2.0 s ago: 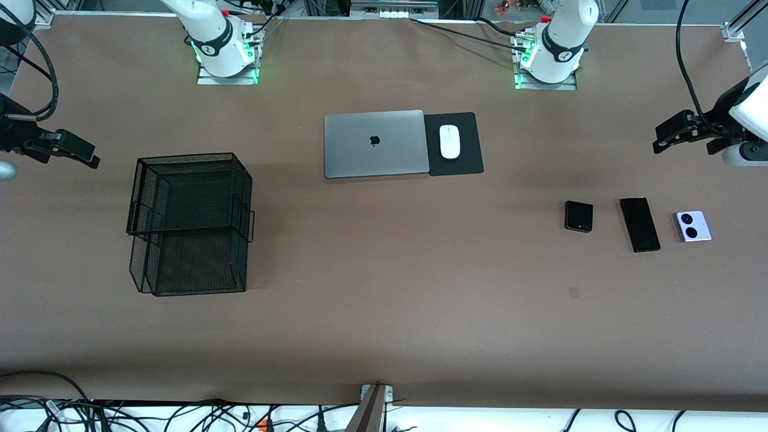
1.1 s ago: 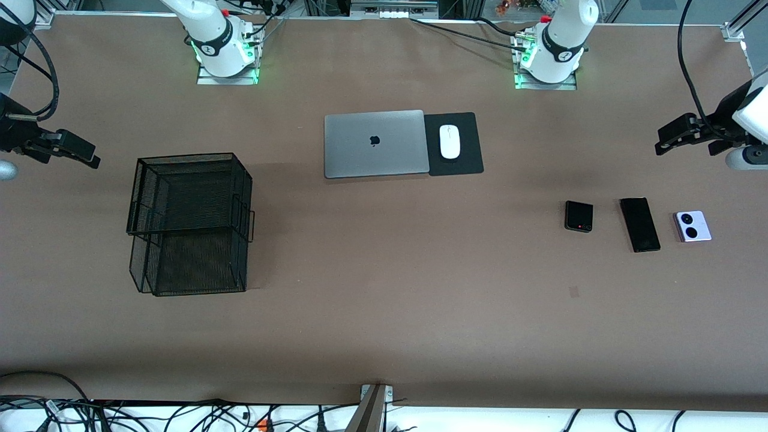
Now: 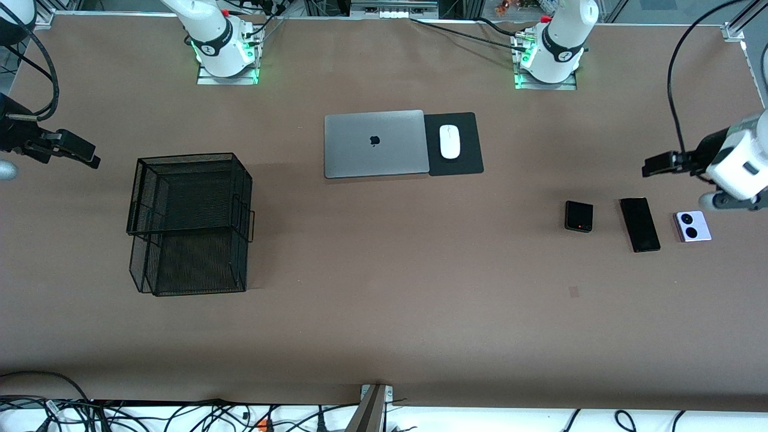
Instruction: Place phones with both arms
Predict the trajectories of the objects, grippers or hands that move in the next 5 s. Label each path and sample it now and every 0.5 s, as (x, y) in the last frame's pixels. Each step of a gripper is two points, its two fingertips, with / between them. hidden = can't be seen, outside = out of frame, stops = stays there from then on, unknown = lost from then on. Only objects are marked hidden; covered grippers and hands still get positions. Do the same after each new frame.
small black folded phone: (578, 216) (578, 216) (578, 216) (578, 216) (578, 216) (578, 216) (578, 216) (571, 220) (539, 229) hidden hidden
robot's left gripper: (643, 174)/(687, 172) (613, 204)/(652, 204) (579, 207)/(613, 210) (567, 206)/(598, 210) (565, 211)/(595, 215) (564, 212)/(593, 216) (563, 214)/(590, 218) (561, 221)/(586, 226) (510, 227)/(538, 231) (410, 217)/(437, 218) (382, 225)/(408, 225)

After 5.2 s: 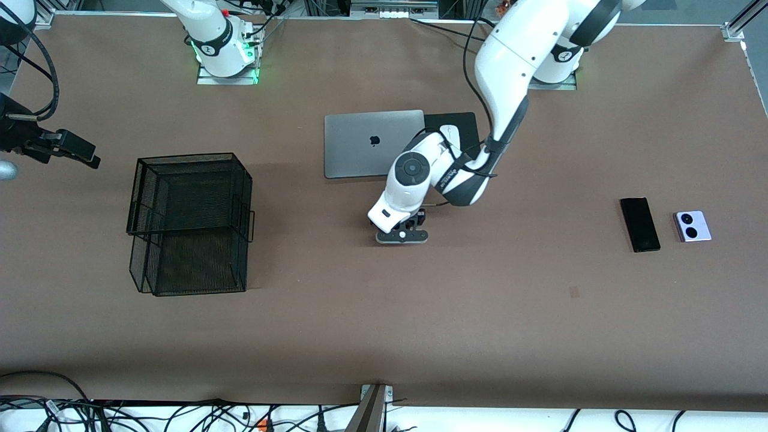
robot's left gripper: (380, 225)/(405, 225) (374, 227)/(404, 226) (385, 235)/(417, 233) (447, 232)/(483, 230) (524, 235)/(563, 235) (593, 246)/(631, 246) (632, 249)/(665, 250) (627, 235)/(658, 234) (625, 228)/(655, 227) stops
robot's right gripper: (51, 160)/(96, 165) (51, 160)/(96, 165) (70, 162)/(116, 165) (126, 172)/(170, 175) (230, 177)/(272, 180) (315, 179)/(355, 186) (362, 200)/(398, 206) (371, 223)/(404, 227) (375, 230)/(406, 232) stops

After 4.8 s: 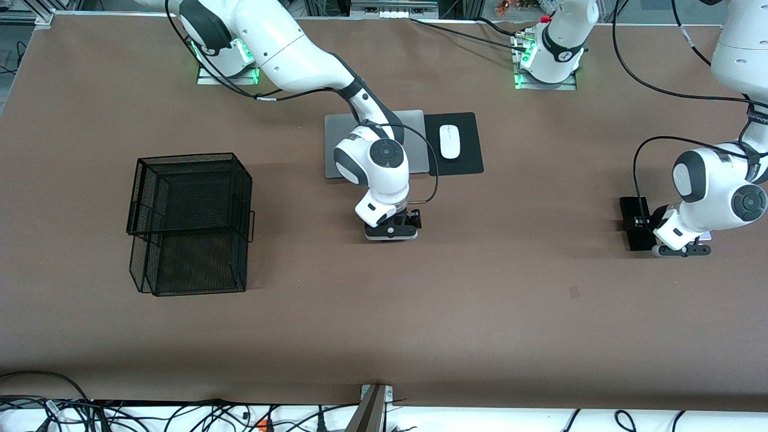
small black folded phone: (391, 226) (392, 224) (392, 223) hidden hidden hidden (156, 185) (159, 190) (162, 197) stops
long black smartphone: (638, 223) (628, 219) (613, 215) (523, 205) (435, 200) (389, 209) (381, 217) stops
robot's left gripper: (625, 227)/(650, 227) (629, 225)/(655, 226) (599, 218)/(628, 219) (525, 203)/(554, 208) (418, 202)/(445, 205) (376, 214)/(401, 214) (366, 220)/(392, 218) (374, 228)/(405, 224) (445, 217)/(481, 208) (512, 217)/(550, 208) (597, 227)/(639, 222)
robot's right gripper: (378, 234)/(409, 234) (380, 235)/(406, 235) (379, 230)/(405, 231) (362, 201)/(393, 203) (255, 197)/(291, 196) (155, 193)/(190, 190) (137, 196)/(168, 193) (151, 200)/(180, 198) (141, 210)/(175, 207) (133, 204)/(172, 201) (225, 200)/(265, 199)

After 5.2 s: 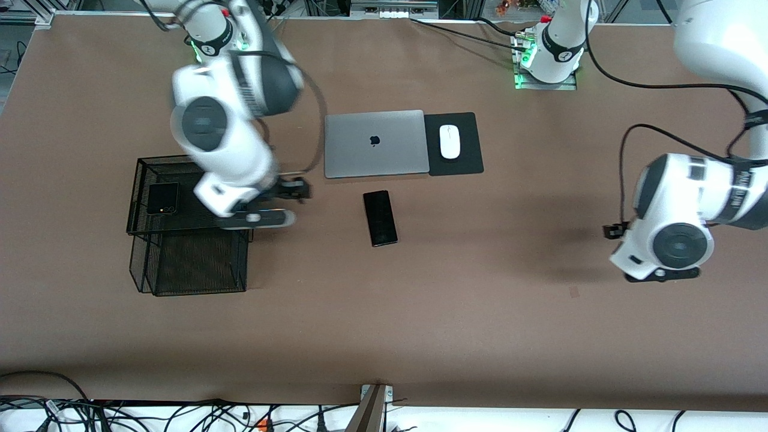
long black smartphone: (380, 218) (380, 218) (380, 218) (380, 218) (381, 218) (381, 218) (381, 209) (360, 199) (265, 197) (191, 200) (189, 200)
lilac folded phone: hidden (692, 226) (692, 226) (692, 226) (692, 226) (692, 226) (692, 227) (696, 228) (653, 226) hidden hidden
robot's left gripper: (618, 227)/(661, 222) (681, 235)/(725, 235) (702, 249)/(742, 253) (682, 236)/(714, 238) (682, 235)/(714, 236) (678, 235)/(709, 235) (677, 233)/(704, 234) (680, 237)/(708, 239) (650, 230)/(685, 236) (503, 218)/(532, 228) (393, 225)/(421, 228)
robot's right gripper: (260, 203)/(300, 201) (350, 206)/(385, 199) (360, 217)/(392, 208) (360, 218)/(389, 206) (363, 216)/(391, 205) (365, 218)/(391, 208) (370, 208)/(395, 200) (348, 188)/(379, 181) (248, 188)/(284, 184) (163, 198)/(197, 194) (174, 188)/(204, 185)

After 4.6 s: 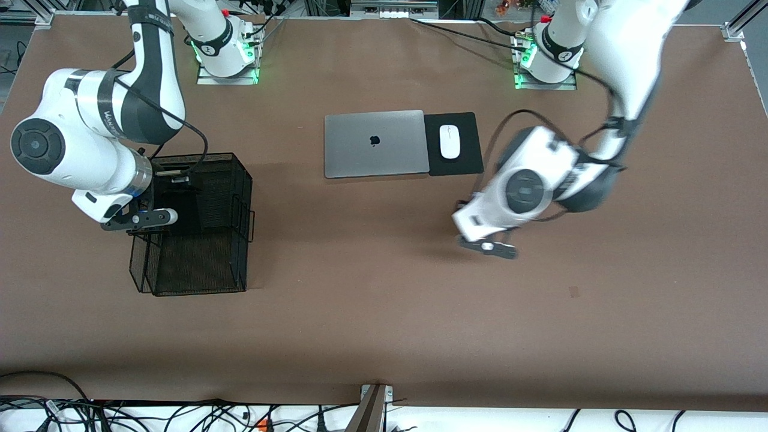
long black smartphone: (179, 200) (192, 200) (201, 198) (203, 197) (204, 197) hidden hidden (204, 197) stops
robot's left gripper: (466, 215)/(496, 223) (382, 229)/(409, 231) (372, 226)/(398, 227) (373, 241)/(403, 242) (419, 239)/(454, 239) (513, 238)/(553, 245) (578, 216)/(627, 229) (638, 194)/(693, 203) (648, 174)/(698, 179) stops
robot's right gripper: (165, 194)/(197, 191) (177, 189)/(207, 185) (183, 191)/(212, 189) (191, 191)/(219, 190) (187, 192)/(222, 190) (195, 194)/(234, 195) (303, 190)/(340, 197) (365, 200)/(400, 205) (373, 219)/(405, 219) (370, 227)/(401, 225) (370, 227)/(401, 225)

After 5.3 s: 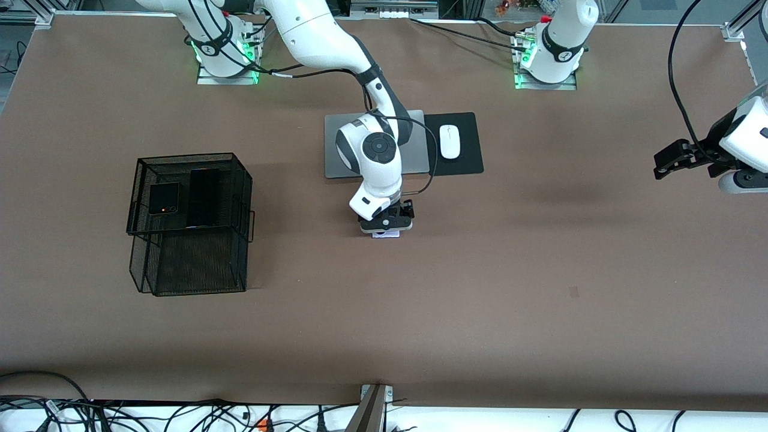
lilac folded phone: (384, 223) (388, 221) (378, 211) (327, 204) (263, 231) (199, 258) (182, 267) (188, 264) stops
robot's left gripper: (656, 175)/(706, 172) (646, 173)/(696, 173) (642, 173)/(692, 173) (641, 171)/(692, 172) (635, 171)/(685, 173) (638, 163)/(688, 164) stops
robot's right gripper: (371, 226)/(402, 224) (374, 225)/(400, 223) (364, 211)/(395, 210) (297, 203)/(333, 202) (164, 231)/(202, 223) (145, 263)/(178, 257) (168, 270)/(198, 266) (175, 265)/(204, 262) (164, 268)/(198, 266) (132, 242)/(172, 239) (135, 227)/(178, 224)

